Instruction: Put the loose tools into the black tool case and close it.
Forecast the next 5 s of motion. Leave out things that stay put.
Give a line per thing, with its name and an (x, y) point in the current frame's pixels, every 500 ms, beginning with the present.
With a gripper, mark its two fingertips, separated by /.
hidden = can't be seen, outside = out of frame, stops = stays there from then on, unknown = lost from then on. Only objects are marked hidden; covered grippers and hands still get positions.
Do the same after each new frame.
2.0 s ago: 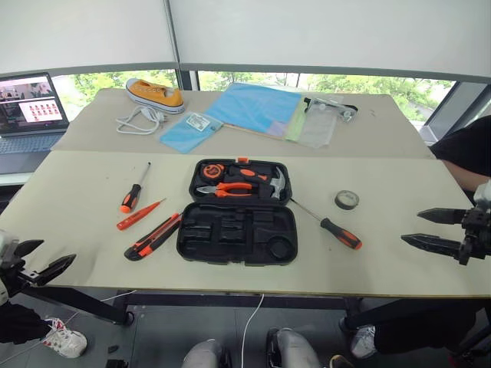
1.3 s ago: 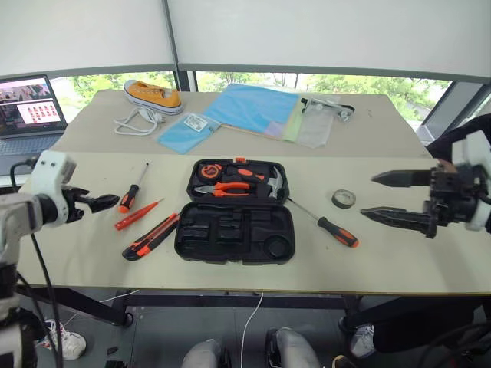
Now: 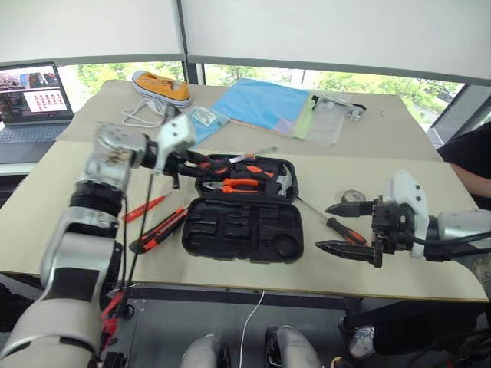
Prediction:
small black and orange screwdriver: (231, 160) (231, 204) (227, 207) (228, 207) (229, 207) (229, 208) (229, 208) (226, 208) stops
large black and orange screwdriver: (336, 225) (335, 224) (338, 225) (339, 225) (339, 225) (338, 225) (338, 225) (303, 215) (264, 217) stops
left gripper: (215, 162)/(215, 173) (218, 202)/(215, 209) (215, 201)/(212, 215) (222, 198)/(221, 215) (233, 195)/(231, 204) (230, 174)/(230, 194) (237, 178)/(234, 214) (219, 190)/(216, 227) (210, 195)/(207, 232) stops
right gripper: (325, 210)/(315, 245) (331, 220)/(319, 253) (330, 222)/(318, 254) (328, 220)/(315, 253) (337, 218)/(322, 248) (362, 220)/(341, 242) (353, 232)/(336, 241) (322, 218)/(315, 230) (281, 215)/(280, 227) (276, 211)/(273, 226) (270, 198)/(263, 223)

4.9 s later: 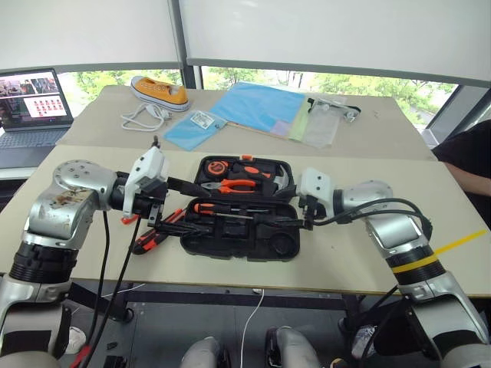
orange voltage tester pen: (143, 211) (142, 212) (140, 213) (143, 211) (149, 209) (143, 211) (161, 213) (210, 221) (222, 224) stops
left gripper: (211, 195)/(210, 231) (211, 195)/(210, 230) (199, 201)/(201, 235) (102, 231)/(124, 251) (117, 196)/(132, 219) (133, 203)/(141, 216) (160, 207)/(162, 215) (208, 215)/(206, 224) (221, 217)/(219, 226) (216, 203)/(213, 221) (228, 218)/(226, 222)
right gripper: (272, 195)/(265, 223) (258, 210)/(256, 221) (252, 211)/(251, 218) (282, 199)/(275, 232) (283, 203)/(277, 240) (293, 211)/(283, 249) (300, 214)/(288, 251) (303, 216)/(288, 250) (304, 216)/(288, 248) stops

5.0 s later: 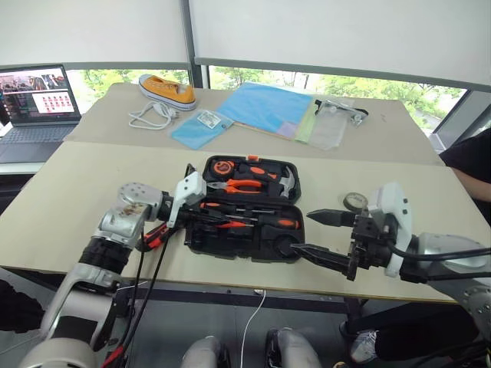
orange and black utility knife: (163, 229) (163, 229) (161, 230) (159, 232) (161, 231) (162, 231) (157, 225) (194, 211) (225, 234) (229, 243) (229, 245)
left gripper: (228, 218)/(226, 222) (226, 220)/(225, 225) (217, 218)/(216, 224) (207, 216)/(208, 224) (155, 229)/(166, 243) (133, 231)/(150, 253) (146, 221)/(159, 237) (179, 209)/(180, 226) (212, 226)/(205, 242) (218, 224)/(207, 251) (222, 231)/(219, 235)
right gripper: (306, 215)/(290, 246) (306, 215)/(290, 246) (302, 214)/(287, 246) (298, 214)/(284, 247) (287, 215)/(277, 249) (277, 220)/(272, 257) (283, 223)/(276, 262) (291, 228)/(283, 267) (299, 234)/(286, 271) stops

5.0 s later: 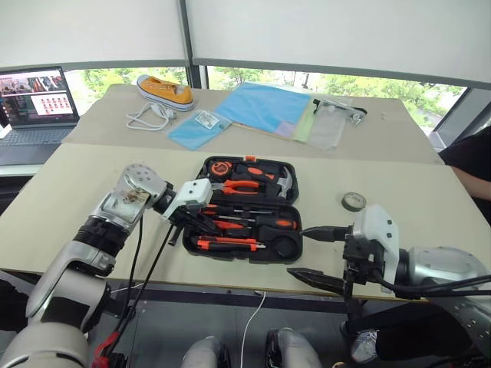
black tool case: (244, 211) (242, 211) (241, 211) (239, 211) (239, 211) (236, 211) (239, 211) (237, 211) (241, 211) (244, 218) (246, 224)
small black and orange screwdriver: (228, 210) (226, 211) (224, 211) (222, 211) (222, 211) (219, 211) (222, 211) (220, 211) (223, 212) (226, 218) (227, 223)
large black and orange screwdriver: (263, 222) (262, 222) (260, 222) (259, 222) (259, 222) (255, 222) (259, 222) (256, 222) (260, 222) (264, 228) (265, 234)
orange voltage tester pen: (220, 225) (219, 225) (217, 225) (215, 225) (215, 225) (213, 225) (215, 225) (213, 225) (216, 227) (219, 233) (219, 239)
orange and black utility knife: (229, 245) (229, 245) (226, 245) (225, 245) (225, 245) (222, 245) (225, 245) (222, 245) (227, 246) (231, 253) (231, 260)
roll of black tape: (354, 202) (351, 202) (349, 201) (348, 200) (346, 202) (302, 223) (280, 243) (278, 246) (283, 247) (288, 253) (290, 261)
left gripper: (222, 231)/(219, 235) (222, 238)/(218, 242) (228, 203)/(228, 223) (236, 176)/(239, 209) (232, 187)/(232, 223) (226, 210)/(222, 249) (228, 214)/(219, 251) (196, 200)/(199, 227) (188, 211)/(188, 223) (189, 214)/(190, 219) (197, 201)/(202, 206)
right gripper: (299, 232)/(286, 270) (299, 231)/(286, 268) (329, 210)/(311, 236) (354, 194)/(332, 210) (341, 199)/(330, 206) (296, 226)/(293, 235) (272, 243)/(268, 256) (292, 214)/(282, 231) (298, 220)/(295, 229) (304, 224)/(302, 230) (308, 210)/(297, 217)

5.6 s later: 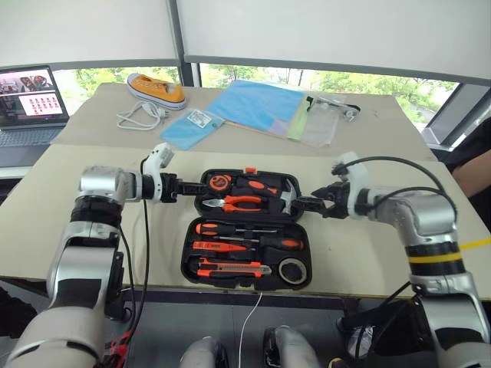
black tool case: (247, 231) (245, 230) (245, 228) (259, 189) (251, 199) (250, 207) (252, 209) (248, 205) (246, 195) (251, 181) (244, 222)
small black and orange screwdriver: (229, 229) (227, 229) (227, 229) (239, 205) (232, 209) (234, 206) (235, 208) (232, 206) (230, 201) (232, 193) (227, 211)
large black and orange screwdriver: (267, 242) (265, 241) (265, 240) (276, 213) (266, 219) (267, 217) (269, 219) (265, 217) (263, 212) (266, 204) (261, 222)
orange voltage tester pen: (220, 247) (219, 246) (219, 246) (234, 220) (225, 222) (226, 220) (227, 222) (224, 220) (222, 215) (224, 207) (219, 225)
orange and black utility knife: (232, 268) (231, 268) (232, 267) (247, 238) (235, 241) (236, 238) (237, 241) (233, 239) (232, 234) (234, 226) (229, 244)
roll of black tape: (292, 271) (290, 269) (292, 266) (302, 236) (289, 242) (289, 241) (292, 244) (287, 241) (285, 236) (288, 229) (283, 246)
left gripper: (206, 186)/(216, 191) (198, 189)/(202, 193) (196, 189)/(198, 193) (203, 161)/(204, 166) (189, 170)/(195, 179) (140, 178)/(165, 187) (195, 168)/(213, 170) (203, 176)/(208, 180) (200, 169)/(204, 173) (195, 159)/(200, 164) (172, 189)/(185, 199)
right gripper: (311, 193)/(292, 202) (298, 195)/(293, 201) (298, 192)/(294, 198) (311, 166)/(308, 170) (328, 192)/(319, 198) (348, 192)/(321, 205) (319, 179)/(297, 182) (304, 177)/(296, 182) (300, 170)/(296, 175) (310, 164)/(305, 168) (315, 205)/(307, 212)

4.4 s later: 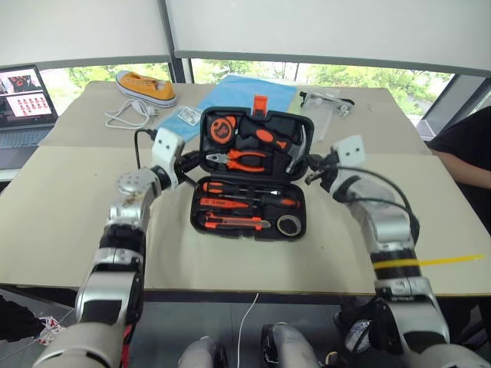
black tool case: (252, 173) (245, 214) (254, 227) (257, 228) (260, 223) (264, 224) (266, 225) (263, 222) stops
small black and orange screwdriver: (233, 189) (228, 207) hidden hidden hidden hidden hidden hidden hidden hidden hidden
large black and orange screwdriver: (267, 201) (262, 219) hidden hidden hidden hidden hidden hidden hidden hidden hidden
orange voltage tester pen: (226, 204) (220, 221) hidden hidden hidden hidden hidden hidden hidden hidden hidden
orange and black utility knife: (236, 222) (230, 240) hidden hidden hidden hidden hidden hidden hidden hidden hidden
roll of black tape: (289, 225) (284, 243) hidden hidden hidden hidden hidden hidden hidden hidden hidden
left gripper: (199, 153)/(203, 157) (176, 183)/(188, 192) (150, 175)/(166, 187) (208, 175)/(213, 182) (229, 194)/(231, 199) (241, 211)/(240, 216) (251, 217)/(249, 222) (253, 216)/(252, 222) stops
right gripper: (308, 156)/(305, 159) (314, 197)/(306, 204) (318, 248)/(313, 259) (296, 262)/(294, 268) (295, 248)/(294, 252) (298, 247)/(297, 250) (294, 251)/(292, 255) (294, 243)/(292, 247) (300, 235)/(294, 244) (300, 232)/(284, 249) (297, 237)/(286, 247)

